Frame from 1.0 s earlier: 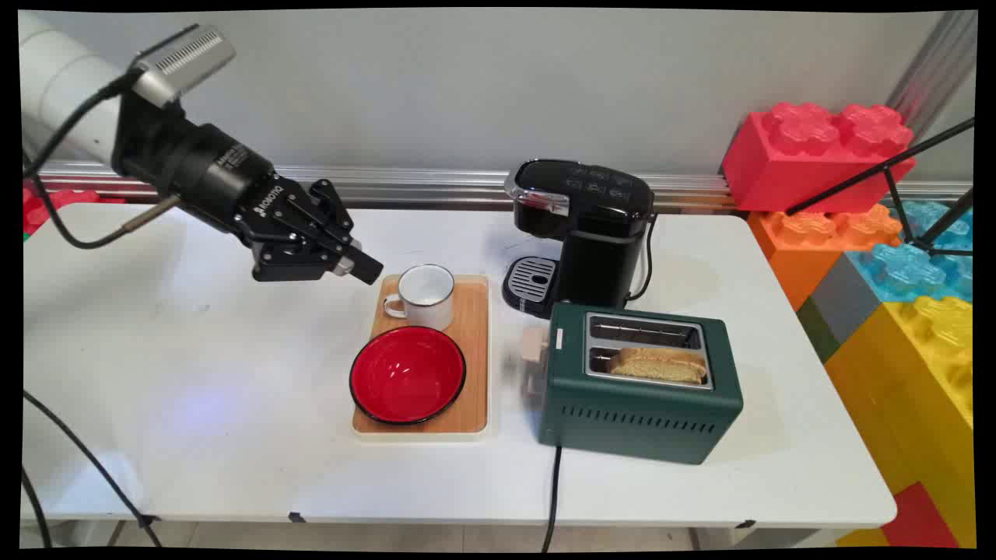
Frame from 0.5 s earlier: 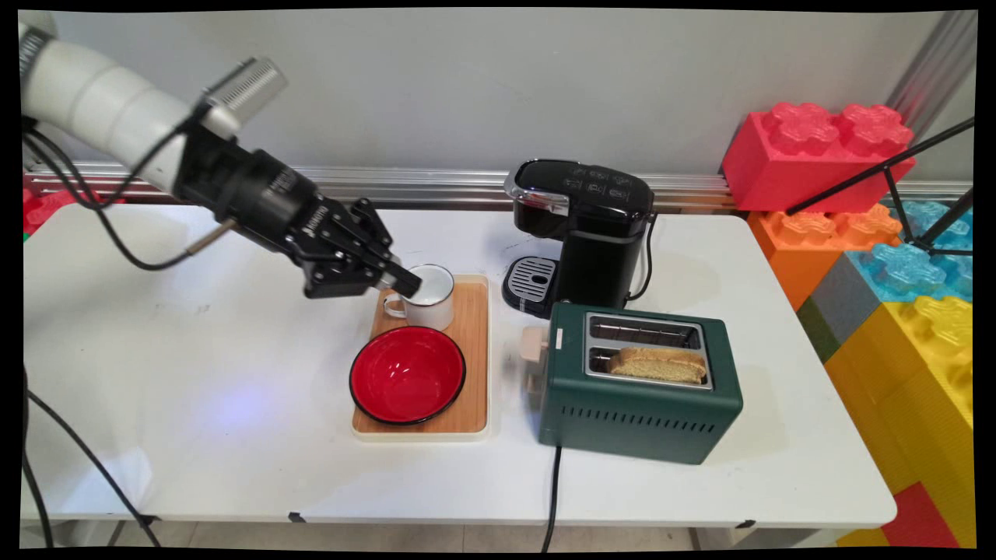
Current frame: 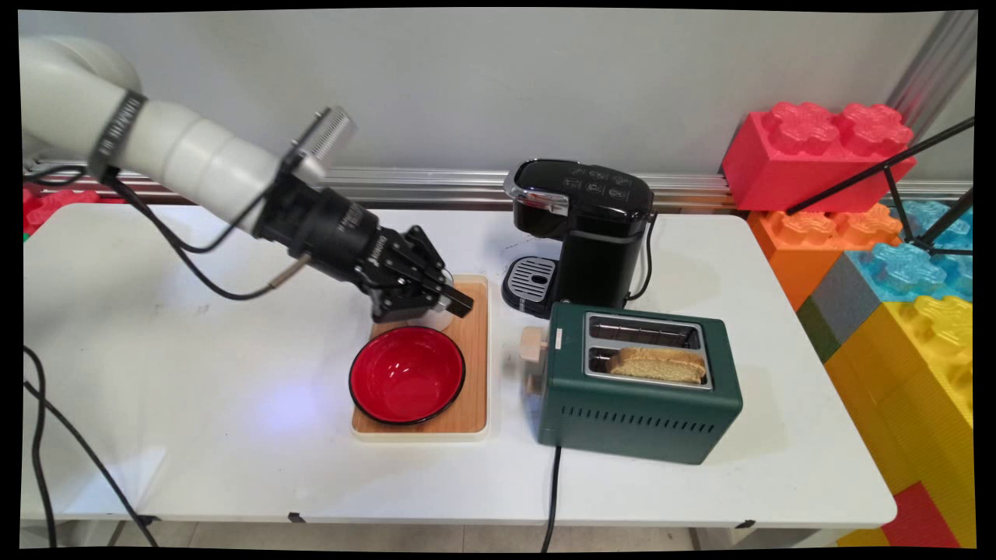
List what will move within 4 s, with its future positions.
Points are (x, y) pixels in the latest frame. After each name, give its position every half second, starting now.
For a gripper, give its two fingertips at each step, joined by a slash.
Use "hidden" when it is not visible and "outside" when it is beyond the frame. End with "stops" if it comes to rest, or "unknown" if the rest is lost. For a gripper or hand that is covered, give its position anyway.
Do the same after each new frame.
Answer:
beige toaster lever: (532, 344) (532, 344) (532, 344) (532, 345) (531, 353) (529, 361) stops
black robot gripper: (470, 305)/(465, 313) (504, 323)/(500, 331) (524, 329)/(519, 337) (532, 335)/(528, 342) (532, 344)/(528, 350) (529, 352)/(525, 358) stops

